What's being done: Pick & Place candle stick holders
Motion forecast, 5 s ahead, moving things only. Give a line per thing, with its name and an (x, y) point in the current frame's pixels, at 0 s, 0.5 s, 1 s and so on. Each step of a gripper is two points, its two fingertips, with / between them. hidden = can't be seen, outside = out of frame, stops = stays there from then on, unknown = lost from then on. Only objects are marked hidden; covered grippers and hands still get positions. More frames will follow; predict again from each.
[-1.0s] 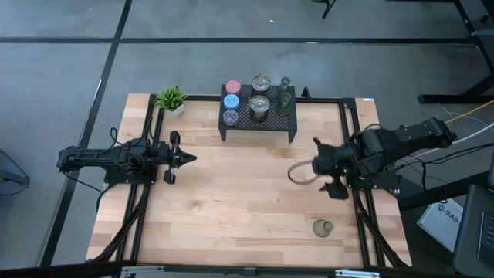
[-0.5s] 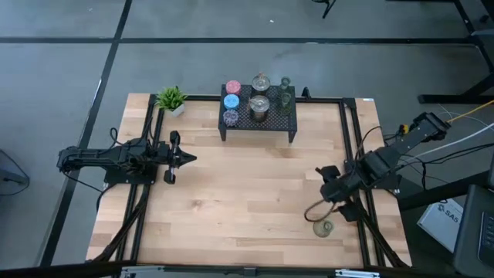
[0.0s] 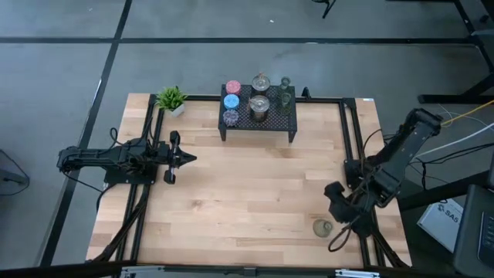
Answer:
green glass candlestick holder: (323, 228) (323, 228) (323, 228) (323, 228) (323, 228) (320, 227) (312, 218) (299, 191) (295, 146) hidden hidden
robot's right gripper: (342, 228)/(330, 210) (335, 237)/(323, 218) (332, 236)/(322, 218) (330, 233)/(323, 221) (329, 231)/(324, 223) (328, 232)/(323, 223) (320, 230)/(316, 220) (306, 198)/(305, 188) (291, 156)/(294, 148) (284, 125)/(290, 119) (285, 119)/(291, 114)

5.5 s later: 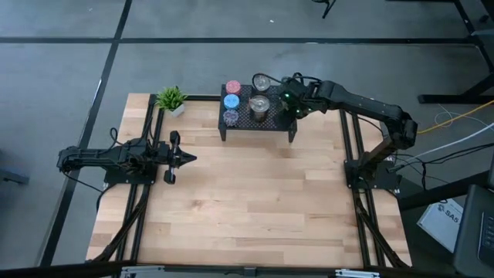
robot's right gripper: (284, 117)/(290, 112) (283, 117)/(291, 112) (282, 116)/(292, 109) (284, 112)/(294, 105) (293, 129)/(298, 124) (288, 134)/(289, 134) (288, 129)/(288, 128) (288, 122)/(288, 122) (286, 127)/(286, 127) (280, 138)/(280, 137) (279, 156)/(279, 156)

